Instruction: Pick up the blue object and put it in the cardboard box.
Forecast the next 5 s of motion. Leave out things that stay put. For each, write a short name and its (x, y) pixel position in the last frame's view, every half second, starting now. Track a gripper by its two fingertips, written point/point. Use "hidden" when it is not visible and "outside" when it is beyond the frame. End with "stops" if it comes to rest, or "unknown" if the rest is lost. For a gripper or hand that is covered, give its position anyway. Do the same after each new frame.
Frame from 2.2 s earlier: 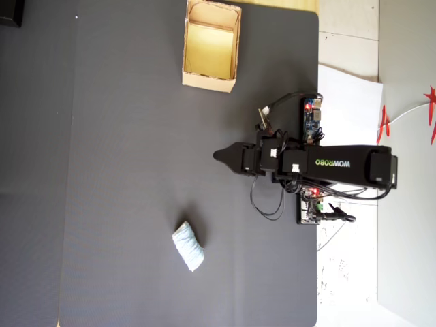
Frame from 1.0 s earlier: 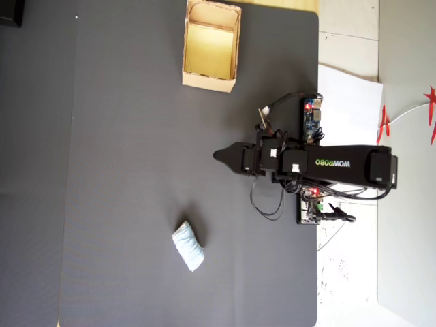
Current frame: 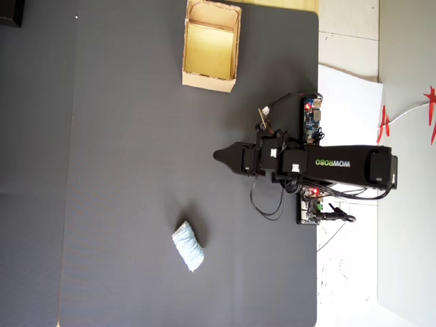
black robot gripper: (215, 155)/(217, 156) (215, 155)/(217, 156) (218, 176)/(220, 176) (220, 196)/(223, 196) (223, 217)/(225, 215) (220, 229)/(223, 227) (210, 242)/(217, 236) (190, 255)/(207, 242) (180, 260)/(202, 243) (178, 260)/(201, 242) (181, 255)/(200, 241)

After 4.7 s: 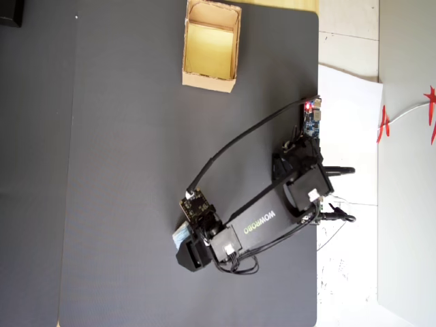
light blue spool of thread: (189, 247) (191, 245) (200, 222) (209, 198) (210, 156) (210, 114) (210, 77) (208, 62) (207, 47) (206, 38) (206, 38)
black robot gripper: (178, 260)/(200, 241) (183, 251)/(200, 241) (191, 228)/(207, 219) (200, 204)/(215, 197) (202, 155)/(215, 160) (205, 107)/(214, 123) (206, 65)/(213, 92) (204, 51)/(209, 80) (202, 37)/(205, 68) (192, 55)/(198, 83) (193, 118)/(200, 132)

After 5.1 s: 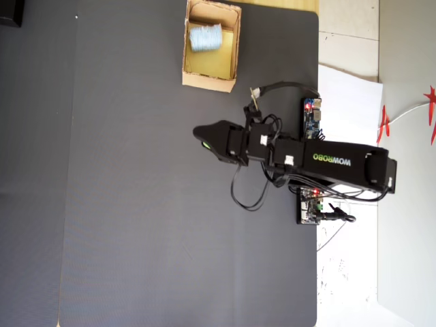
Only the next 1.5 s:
black robot gripper: (194, 131)/(202, 142) (210, 155)/(212, 156) (212, 155)/(214, 156) (213, 155)/(216, 156)

